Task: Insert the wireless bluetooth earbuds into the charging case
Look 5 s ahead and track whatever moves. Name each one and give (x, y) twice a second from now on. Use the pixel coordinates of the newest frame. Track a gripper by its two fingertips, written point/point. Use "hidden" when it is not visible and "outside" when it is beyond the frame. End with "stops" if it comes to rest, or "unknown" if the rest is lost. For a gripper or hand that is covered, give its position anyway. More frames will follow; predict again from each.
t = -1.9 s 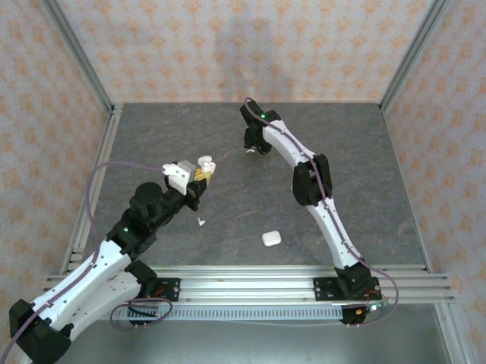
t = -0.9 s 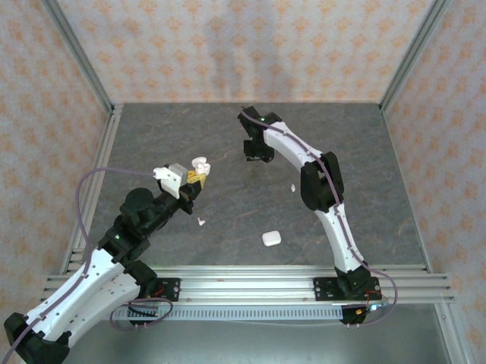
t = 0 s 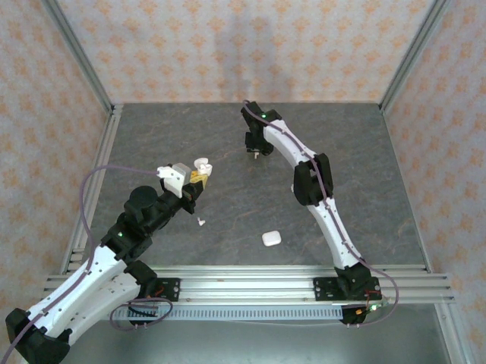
small rounded pinkish-white charging case: (203, 166) (202, 166) (204, 169) (208, 167) (211, 160) (212, 156) stops
pinkish-white earbud: (256, 155) (257, 155) (263, 163) hidden (241, 146) (235, 146) (226, 148) (221, 150) (216, 152) (213, 154) hidden
robot's left gripper: (201, 174)/(203, 175) (201, 174)/(202, 175) (202, 177)/(203, 178) (205, 176)/(207, 177) (209, 168)/(211, 169) (211, 162)/(213, 163) stops
robot's right gripper: (253, 150)/(261, 151) (255, 152)/(258, 152) (263, 165)/(265, 165) (257, 156)/(259, 156) (246, 138)/(248, 138) (236, 132)/(237, 133) (227, 136)/(229, 136) (223, 140)/(224, 141) (220, 141)/(222, 141) (220, 143)/(222, 143) (218, 144)/(224, 144)

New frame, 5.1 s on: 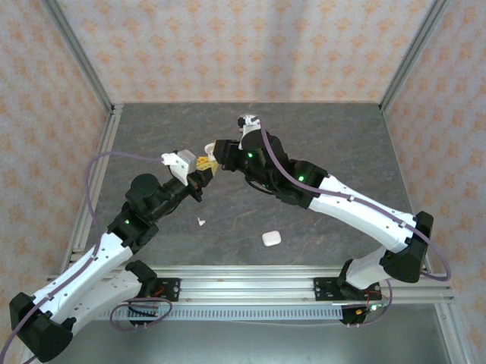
small rounded pinkish-white charging case: (213, 153) (213, 154) (222, 162) (232, 165) (230, 165) (229, 165) (232, 167) (231, 166) (227, 163) stops
pinkish-white earbud: hidden (215, 156) (226, 162) (236, 165) hidden hidden hidden hidden hidden hidden hidden
robot's left gripper: (212, 160)/(214, 161) (213, 160)/(214, 161) (219, 169)/(220, 170) (228, 171)/(229, 172) (226, 170)/(227, 171) (224, 169)/(225, 170) (228, 171)/(229, 172) (228, 169)/(229, 170) (227, 167)/(229, 168) (221, 166)/(222, 167) (223, 162)/(224, 162)
robot's right gripper: (217, 144)/(223, 144) (219, 140)/(228, 140) (241, 131)/(248, 134) (226, 146)/(229, 149) (228, 150)/(231, 152) (235, 155)/(239, 157) (235, 149)/(240, 150) (233, 155)/(237, 156) (235, 154)/(244, 156) (271, 155)/(284, 160) (274, 212)/(287, 215)

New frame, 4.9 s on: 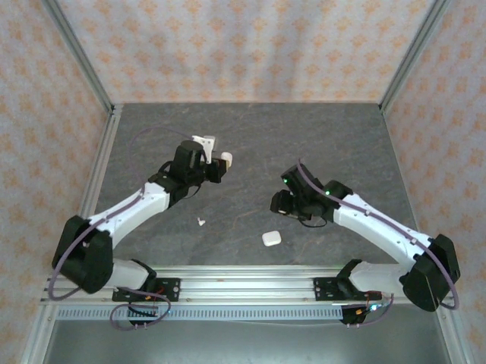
small rounded pinkish-white charging case: (226, 160) (221, 171) (216, 175) (213, 175) (213, 175) (213, 175) (213, 175) (213, 175) hidden (213, 175) hidden
white rectangular charging case: (271, 238) (271, 238) (271, 238) (271, 238) (271, 238) (267, 233) (263, 220) (257, 186) (254, 178) (254, 178) (240, 167)
robot's left gripper: (224, 163)/(225, 163) (220, 172)/(221, 172) (205, 172)/(223, 170) (191, 171)/(212, 171) (185, 184)/(206, 184) (185, 187)/(205, 187) (193, 177)/(210, 181) (230, 180)/(242, 189) (244, 177)/(253, 184) (251, 173)/(255, 177) (249, 170)/(249, 171)
robot's right gripper: (275, 206)/(288, 210) (265, 227)/(284, 230) (268, 232)/(289, 234) (264, 232)/(286, 232) (263, 236)/(285, 235) (265, 238)/(280, 237) (254, 212)/(268, 215) (252, 177)/(264, 183) (251, 170)/(261, 178) (250, 170)/(260, 178) (244, 162)/(258, 172)

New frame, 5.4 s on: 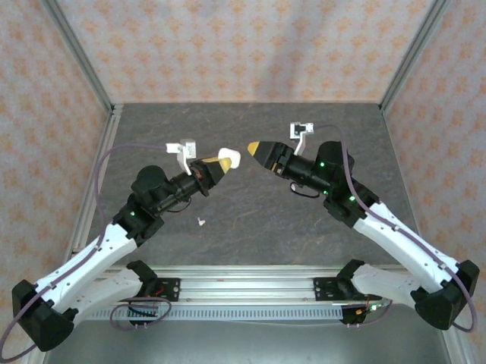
white rectangular charging case: (229, 158) (227, 149) (230, 140) (251, 146) (248, 156) (251, 149) (252, 149) (251, 150) (251, 151) (247, 158) (240, 168)
robot's left gripper: (227, 160)/(228, 160) (225, 150)/(225, 150) (227, 142)/(228, 142) (218, 139)/(229, 142) (238, 155)/(243, 168) (238, 154)/(245, 167) (239, 152)/(246, 161) (245, 148)/(249, 155) (247, 150)/(248, 151) (241, 158)/(242, 159) (236, 171)/(237, 173)
robot's right gripper: (250, 147)/(258, 152) (236, 144)/(239, 148) (235, 145)/(235, 145) (255, 149)/(256, 149) (254, 159)/(255, 158) (256, 153)/(257, 152) (258, 151)/(258, 151) (256, 153)/(257, 153) (256, 153)/(257, 152) (253, 159)/(256, 154) (251, 155)/(256, 151)

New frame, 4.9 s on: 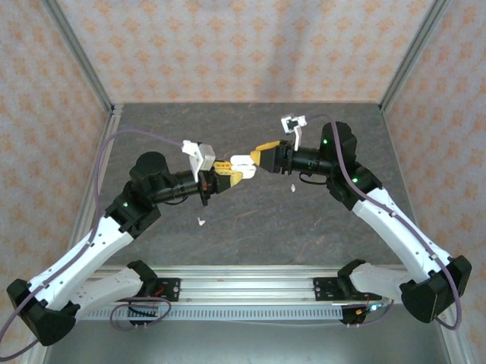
white rectangular charging case: (243, 167) (230, 175) (206, 183) (183, 190) (172, 194) (171, 194) (187, 188) (201, 184) stops
white earbud: (201, 221) (201, 221) hidden hidden hidden hidden hidden (273, 206) (273, 206) (269, 205) (249, 201)
robot's left gripper: (238, 169)/(239, 171) (225, 179)/(226, 181) (199, 189)/(200, 190) (178, 197)/(179, 198) (169, 201)/(170, 203) (169, 201)/(170, 202) (180, 194)/(181, 195) (200, 188)/(201, 189) stops
robot's right gripper: (252, 155)/(257, 151) (253, 157)/(258, 154) (248, 169)/(257, 171) (207, 212)/(216, 209) (194, 221)/(207, 214) (204, 220)/(211, 215) (239, 211)/(245, 209) (265, 205)/(279, 204) (278, 202)/(284, 201) (281, 207)/(285, 206) (253, 201)/(258, 201)

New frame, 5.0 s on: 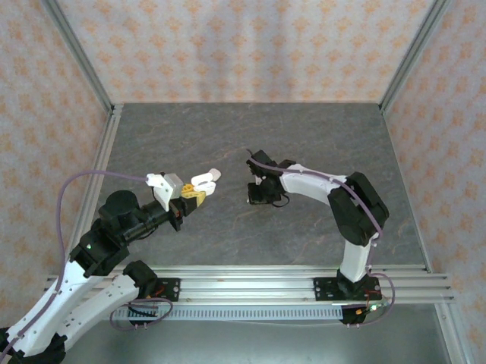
white rectangular charging case: (204, 184) (201, 186) (200, 187) (201, 188) (201, 188) (202, 187) (204, 185) (212, 180) (218, 174) (217, 169) (216, 168)
white earbud: (249, 201) hidden hidden hidden hidden hidden hidden hidden hidden (210, 165) (208, 165)
robot's left gripper: (201, 189)/(202, 191) (200, 191)/(201, 192) (197, 192)/(198, 193) (199, 193)/(200, 194) (198, 193)/(199, 194) (199, 192)/(200, 193) (202, 191)/(203, 192) (210, 185)/(211, 186) (216, 178)/(217, 179) (215, 173)/(216, 174) (214, 172)/(216, 173)
robot's right gripper: (254, 201)/(258, 201) (242, 195)/(250, 192) (244, 204)/(252, 197) (246, 204)/(252, 197) (247, 205)/(253, 198) (249, 201)/(250, 199) (253, 186)/(253, 186) (245, 171)/(245, 171) (242, 155)/(242, 155) (216, 161)/(216, 161) (211, 161)/(211, 161)

